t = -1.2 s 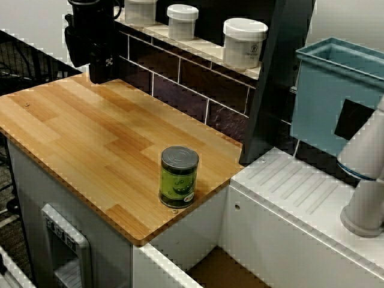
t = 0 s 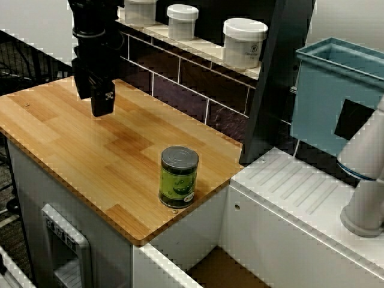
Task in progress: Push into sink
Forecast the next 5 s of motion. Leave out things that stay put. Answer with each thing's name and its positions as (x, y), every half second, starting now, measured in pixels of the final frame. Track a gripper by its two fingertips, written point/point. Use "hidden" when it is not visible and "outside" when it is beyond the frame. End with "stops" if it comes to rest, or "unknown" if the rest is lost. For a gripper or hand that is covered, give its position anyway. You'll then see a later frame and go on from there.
green tin can: (178, 177) (178, 177) (178, 177) (178, 177) (178, 177) hidden hidden hidden hidden (254, 283) (254, 283)
black robot gripper: (85, 97)/(103, 114) (102, 111)/(119, 131) (115, 112)/(131, 134) (118, 122)/(136, 145) (122, 131)/(140, 154) (137, 140)/(155, 164) (157, 149)/(176, 174) (172, 157)/(191, 183) (168, 159)/(186, 188) (164, 161)/(181, 191) (164, 161)/(181, 191)

